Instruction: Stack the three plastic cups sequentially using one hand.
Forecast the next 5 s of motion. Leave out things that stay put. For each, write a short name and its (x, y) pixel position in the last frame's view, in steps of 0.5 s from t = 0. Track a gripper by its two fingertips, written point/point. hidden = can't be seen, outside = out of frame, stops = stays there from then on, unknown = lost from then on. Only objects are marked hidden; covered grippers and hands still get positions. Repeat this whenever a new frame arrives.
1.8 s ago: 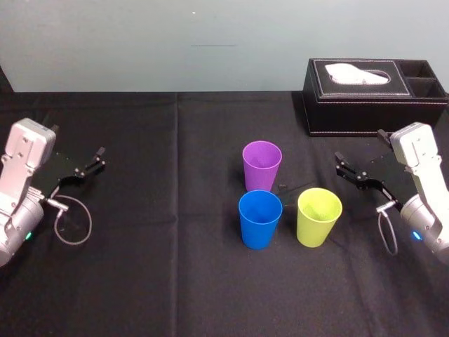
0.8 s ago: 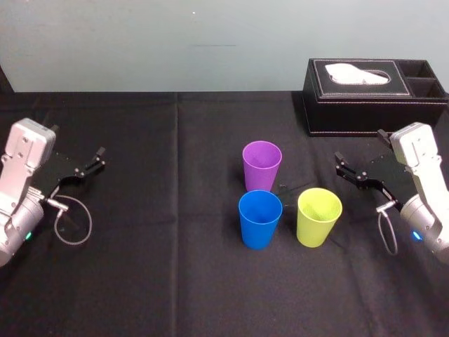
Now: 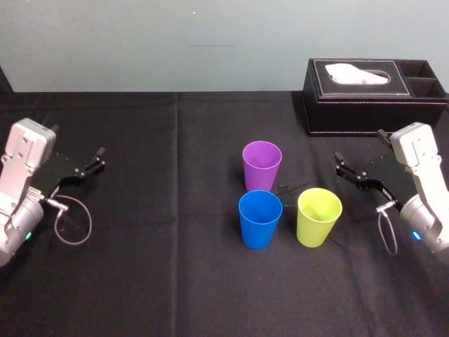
robot's right gripper: (337, 154)/(376, 134) (337, 154)/(376, 134) (337, 154)/(376, 134) (337, 154)/(376, 134) (340, 150)/(379, 130) (345, 154)/(386, 135) (363, 195)/(403, 175) (340, 241)/(376, 220) (318, 239)/(354, 217) (306, 229)/(342, 207) (297, 222)/(333, 200)

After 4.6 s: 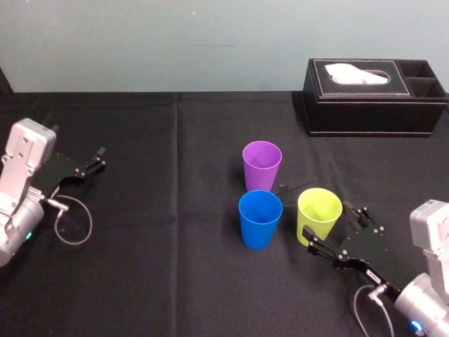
lime green plastic cup: (317, 216) (317, 216) (317, 216) (317, 216) (317, 216) (316, 211) (319, 179) (311, 141) (288, 125) (272, 122) (267, 127)
robot's right gripper: (304, 227)/(340, 206) (296, 219)/(332, 197) (290, 216)/(326, 196) (289, 216)/(325, 195) (292, 213)/(321, 196) (294, 209)/(320, 193) (295, 178)/(323, 161) (286, 137)/(313, 120) (264, 121)/(290, 104) (248, 119)/(274, 102) (245, 123)/(270, 106)

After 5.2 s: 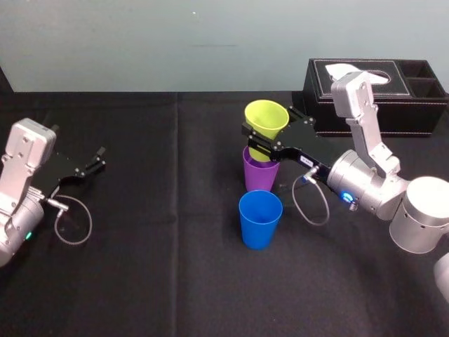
lime green plastic cup: (265, 129) (262, 135) (261, 141) (261, 147) (262, 154) (261, 162) stops
robot's right gripper: (243, 125)/(267, 109) (240, 131)/(263, 115) (240, 142)/(263, 126) (239, 147)/(263, 132) (240, 148)/(263, 132) (237, 151)/(267, 131) (244, 147)/(276, 125) (274, 179)/(305, 156) (297, 226)/(327, 198) (280, 250)/(308, 218) (261, 244)/(287, 214)

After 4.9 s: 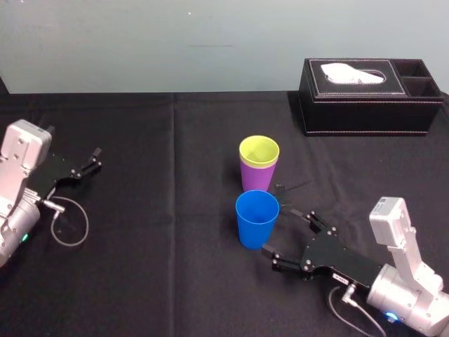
blue plastic cup: (256, 218) (256, 218) (258, 218) (260, 218) (260, 218) (260, 217) (262, 213) (264, 187) (265, 158) (266, 142) (266, 127)
robot's right gripper: (265, 247)/(292, 216) (251, 239)/(277, 209) (244, 233)/(270, 203) (238, 226)/(264, 197) (235, 225)/(261, 196) (237, 222)/(259, 198) (239, 219)/(258, 197) (243, 196)/(263, 174) (241, 151)/(261, 129) (242, 130)/(263, 110) (245, 123)/(266, 105)

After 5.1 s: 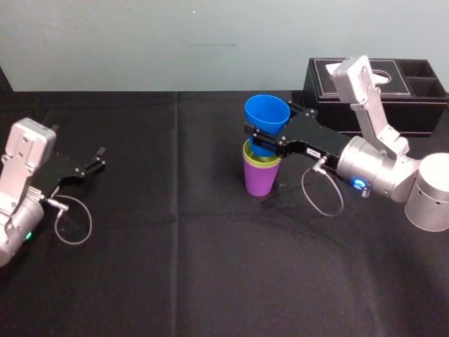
blue plastic cup: (266, 124) (264, 134) (262, 143) (261, 145) (262, 158) stops
robot's right gripper: (245, 125)/(266, 107) (242, 135)/(262, 117) (241, 144)/(260, 126) (240, 146)/(260, 128) (238, 149)/(265, 125) (243, 142)/(272, 118) (287, 127)/(323, 111) (302, 148)/(340, 134) (296, 152)/(334, 137) stops

